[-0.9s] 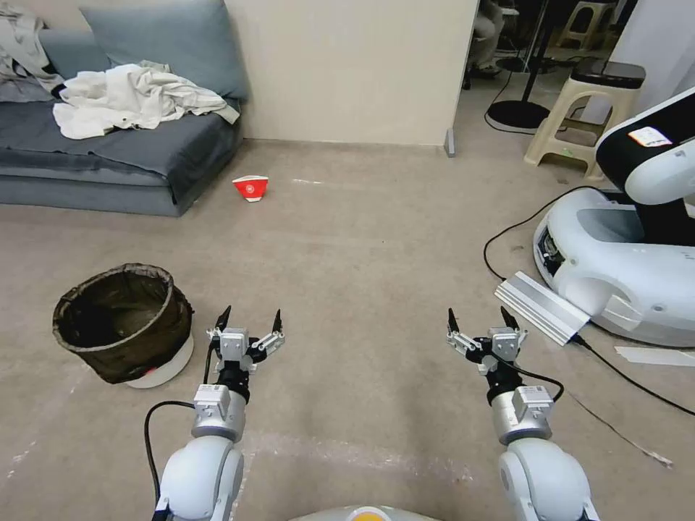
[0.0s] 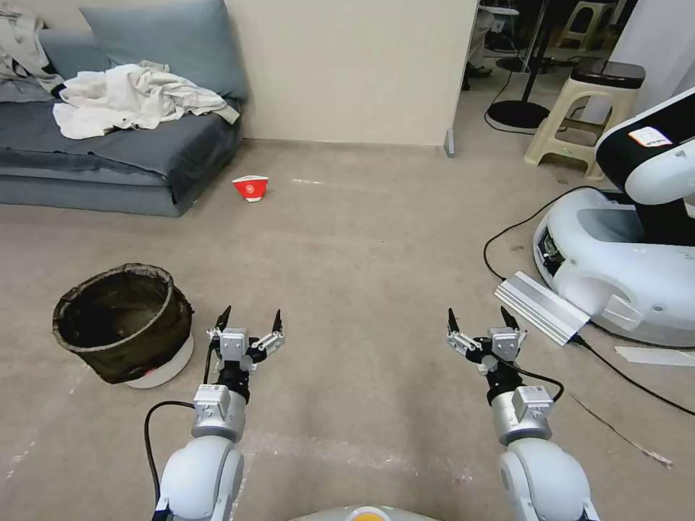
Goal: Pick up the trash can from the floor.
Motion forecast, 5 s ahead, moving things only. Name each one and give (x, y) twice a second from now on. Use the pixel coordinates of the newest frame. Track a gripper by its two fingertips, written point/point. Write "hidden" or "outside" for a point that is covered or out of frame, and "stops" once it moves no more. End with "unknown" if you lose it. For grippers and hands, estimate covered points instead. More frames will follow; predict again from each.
trash can with black liner: (126, 325) (126, 325) (126, 325) (138, 319) (159, 309) (216, 288) (275, 271) (316, 265) (320, 268) (316, 290) (313, 309)
robot's left gripper: (230, 308)/(280, 310) (245, 304)/(296, 303) (236, 305)/(288, 302) (227, 306)/(279, 302) (225, 308)/(277, 304) (223, 309)/(275, 304) (221, 309)/(274, 304) (220, 309)/(273, 303) (219, 310)/(271, 303) stops
robot's right gripper: (502, 304)/(450, 306) (540, 312)/(482, 309) (573, 307)/(510, 302) (573, 302)/(510, 297) (571, 303)/(508, 298) (570, 302)/(508, 297) (569, 301)/(507, 296) (569, 298)/(508, 294) (558, 298)/(498, 297) stops

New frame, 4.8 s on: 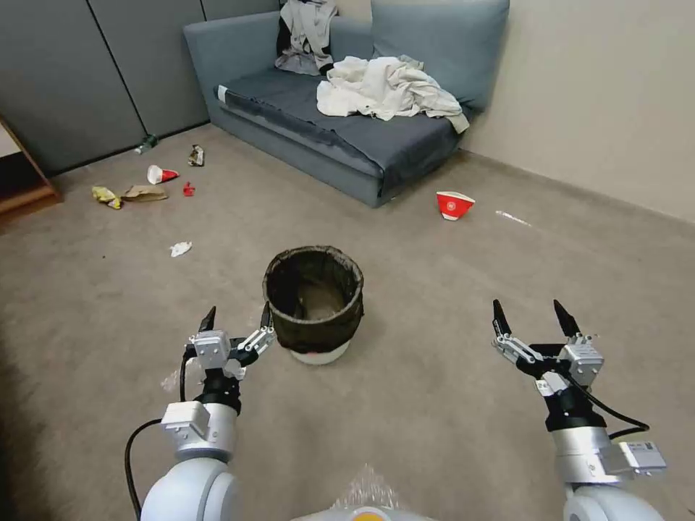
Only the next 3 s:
trash can with black liner: (314, 303) (312, 317) (311, 329) (311, 329) (311, 329) (309, 329) (311, 312)
robot's left gripper: (216, 309)/(269, 302) (212, 305)/(263, 298) (230, 320)/(273, 306) (241, 326)/(276, 313) (261, 323)/(271, 319) (262, 315)/(264, 314) (257, 295)/(259, 294)

